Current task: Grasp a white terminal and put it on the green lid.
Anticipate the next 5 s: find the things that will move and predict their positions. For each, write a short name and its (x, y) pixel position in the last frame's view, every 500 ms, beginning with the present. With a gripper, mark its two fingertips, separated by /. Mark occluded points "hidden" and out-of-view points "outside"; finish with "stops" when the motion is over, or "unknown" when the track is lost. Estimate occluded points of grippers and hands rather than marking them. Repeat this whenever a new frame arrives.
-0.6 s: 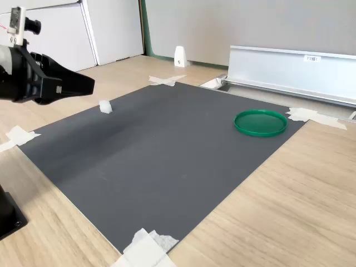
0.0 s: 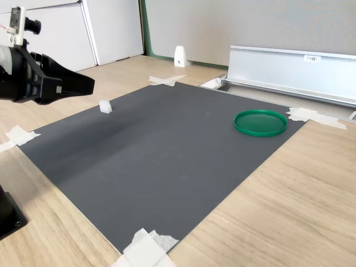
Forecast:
gripper: (90, 88)/(90, 88) (90, 49)/(90, 49) outside outside (93, 6)/(97, 5) (75, 31)/(107, 16) (67, 41)/(97, 26) (72, 80)/(101, 66) (86, 99)/(113, 85) (90, 106)/(117, 92) (88, 114)/(116, 100)

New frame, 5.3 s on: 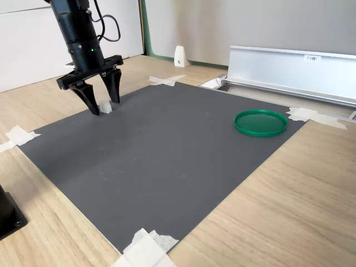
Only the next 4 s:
white terminal block: (106, 107) (121, 82) (135, 57) (155, 43) (195, 72) (234, 101) (258, 118) stops
gripper: (95, 112)/(117, 99) (97, 113)/(115, 104) (106, 98)/(110, 96) (171, 36)/(176, 35) (247, 81)/(254, 80) (252, 110)/(258, 109) (241, 114)/(276, 110) outside outside

